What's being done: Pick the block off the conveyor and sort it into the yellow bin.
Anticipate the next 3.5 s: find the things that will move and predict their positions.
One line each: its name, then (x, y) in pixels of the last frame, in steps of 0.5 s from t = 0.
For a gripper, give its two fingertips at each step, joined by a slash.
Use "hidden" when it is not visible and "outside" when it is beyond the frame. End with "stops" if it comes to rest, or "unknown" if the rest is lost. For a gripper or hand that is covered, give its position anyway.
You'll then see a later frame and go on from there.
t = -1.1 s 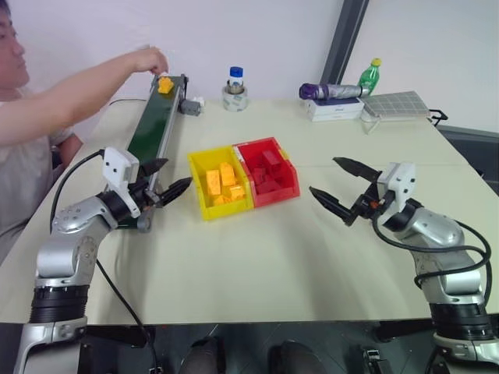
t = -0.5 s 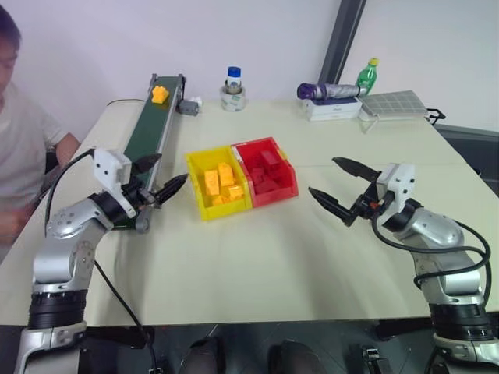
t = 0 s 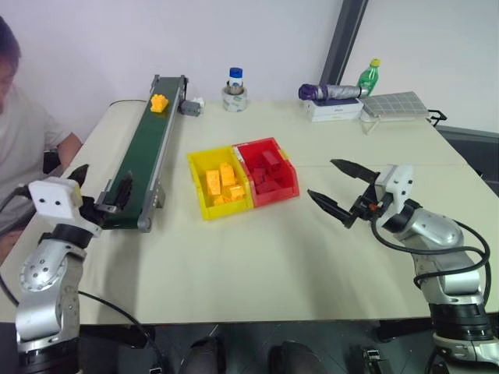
yellow toy block: (159, 103) (154, 112) (150, 122) (142, 132) (140, 144) (140, 146) (171, 146) (206, 162)
left gripper: (88, 164)/(130, 171) (83, 169)/(126, 175) (91, 161)/(130, 166) (109, 131)/(147, 135) (119, 145)/(152, 149) (129, 136)/(152, 140) (163, 130)/(182, 134) (202, 142)/(221, 148)

